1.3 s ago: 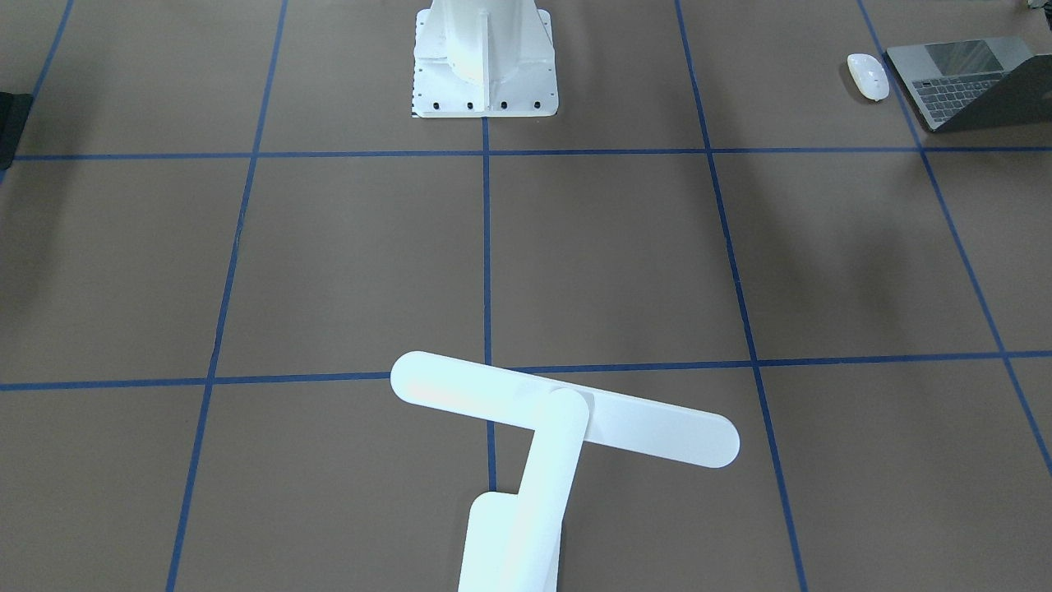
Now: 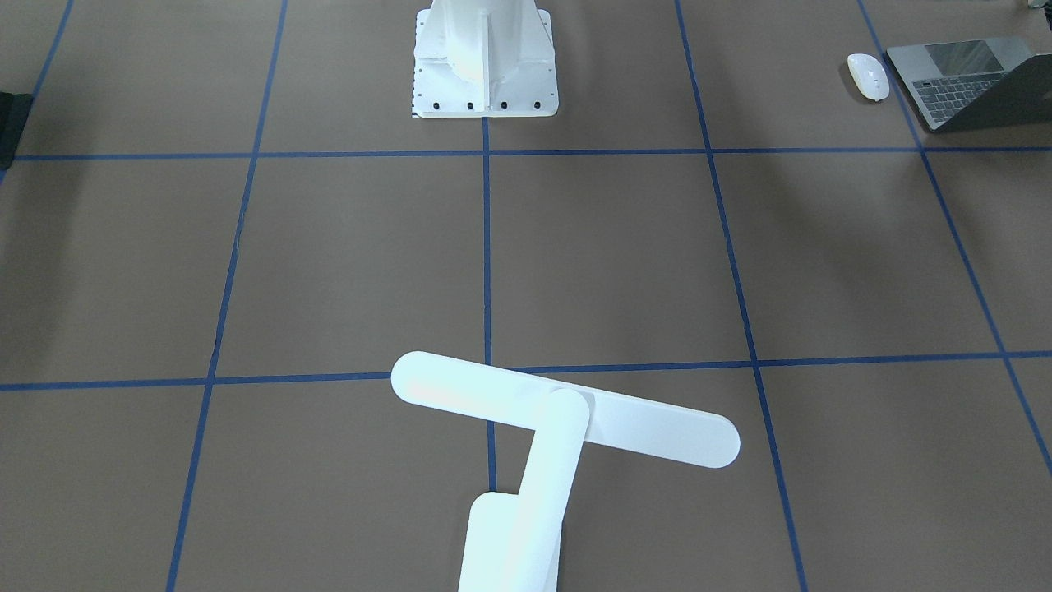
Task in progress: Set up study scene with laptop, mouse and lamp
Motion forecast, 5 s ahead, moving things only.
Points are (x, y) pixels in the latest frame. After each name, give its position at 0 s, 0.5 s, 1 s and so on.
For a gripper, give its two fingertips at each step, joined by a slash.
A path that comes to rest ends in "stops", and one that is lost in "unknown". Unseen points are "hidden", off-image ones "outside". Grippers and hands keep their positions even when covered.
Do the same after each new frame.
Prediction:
grey laptop: (976, 85) (976, 85) (976, 85) (989, 104) (1010, 137) (994, 172) (927, 210) (825, 233) (691, 245) (558, 256) (526, 285)
robot's left gripper: outside outside outside outside outside outside outside (847, 171)/(848, 174) (626, 185)/(626, 188) (529, 262)/(529, 265) (503, 310)/(503, 313)

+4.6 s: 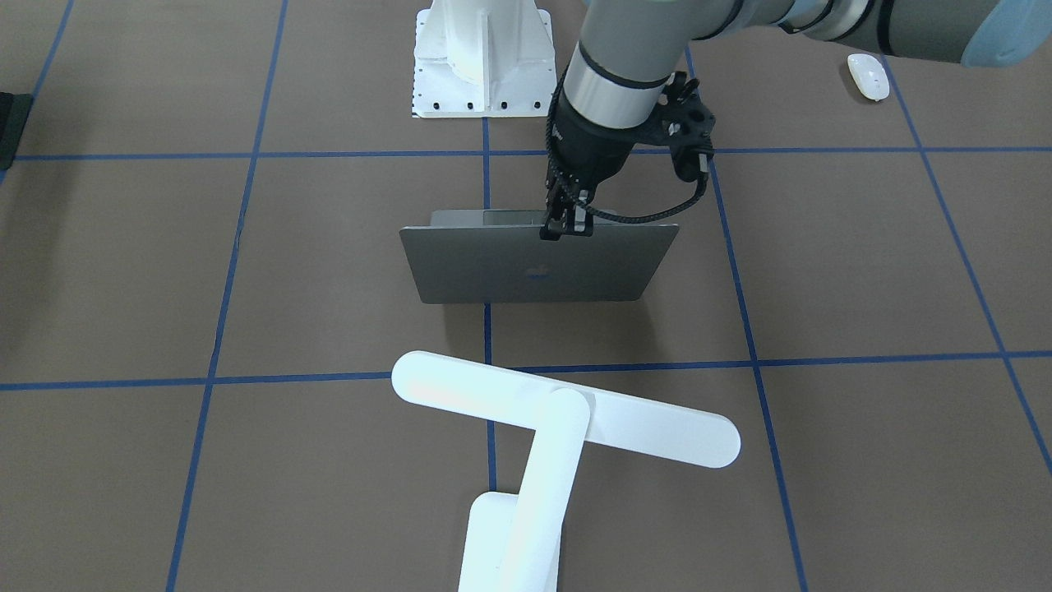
grey laptop: (537, 258) (524, 290) (513, 320) (518, 324) (523, 328) stops
robot's left gripper: (522, 274)/(522, 277) (502, 312)/(502, 315) (528, 339)/(528, 342) (549, 365)/(549, 369) (601, 315)/(600, 366) (714, 233)/(711, 286) (769, 217)/(759, 263) (813, 214)/(791, 251) (831, 200)/(811, 235) (849, 190)/(829, 222) (914, 196)/(892, 226)

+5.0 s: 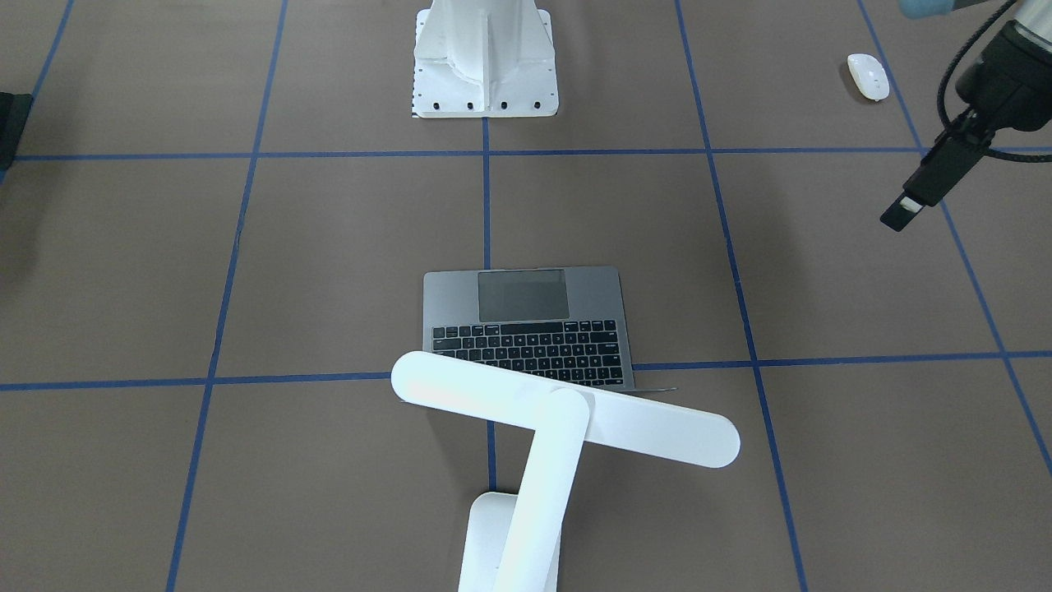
robot's left gripper: (911, 196)/(889, 226) (980, 188)/(953, 215) (990, 184)/(963, 210) (991, 180)/(963, 205) (991, 172)/(964, 197) (989, 156)/(962, 181) (987, 146)/(960, 169) stops
robot's right gripper: outside outside outside outside outside outside outside outside outside outside (3, 105)/(3, 105)

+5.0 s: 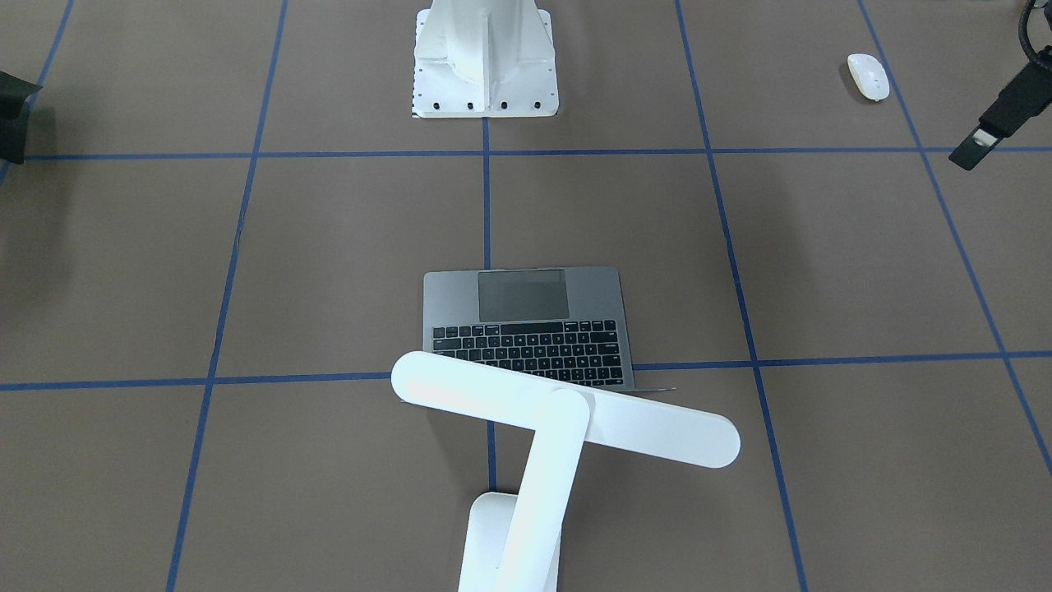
black mouse pad: (11, 115) (25, 159) (86, 199) (172, 237) (258, 275) (285, 283) (302, 289) (306, 296) stops
robot's left gripper: (987, 141)/(959, 165) (989, 142)/(960, 166) (1004, 168)/(966, 193) (1015, 190)/(978, 219) (1019, 192)/(983, 222) (1023, 193)/(987, 223) (1027, 191)/(991, 222) (1031, 183)/(996, 212) (1033, 180)/(998, 209) (1032, 174)/(997, 202) (1027, 157)/(986, 178)
robot's right gripper: (4, 105)/(4, 106) (12, 136)/(11, 137) (109, 208)/(109, 208) (225, 263)/(224, 263) (277, 298)/(277, 298) (317, 306)/(317, 307) (335, 307)/(329, 314) (356, 325)/(349, 334) (352, 340)/(344, 350) (265, 325)/(250, 335) (154, 297)/(131, 297)

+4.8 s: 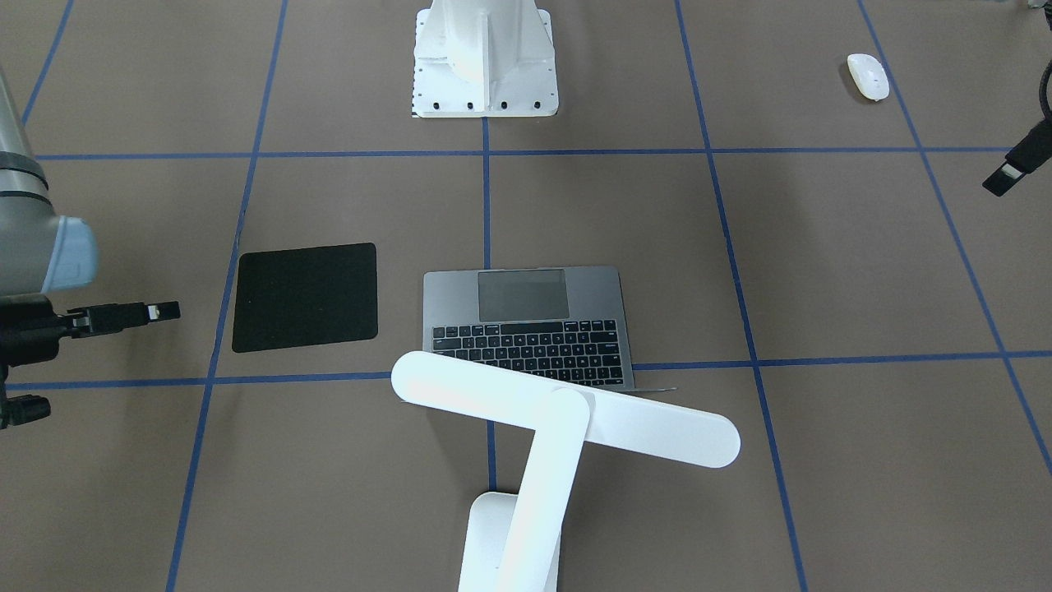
robot's left gripper: (1029, 164)/(992, 189) (1014, 146)/(959, 154) (979, 130)/(917, 131) (996, 115)/(942, 116) (999, 100)/(956, 101) (980, 91)/(942, 96) (952, 94)/(914, 103) (925, 98)/(886, 109) (906, 94)/(866, 103) (913, 78)/(871, 86) (903, 73)/(861, 80)
robot's right gripper: (181, 307)/(161, 310) (91, 274)/(58, 276) outside outside outside outside outside outside outside outside outside

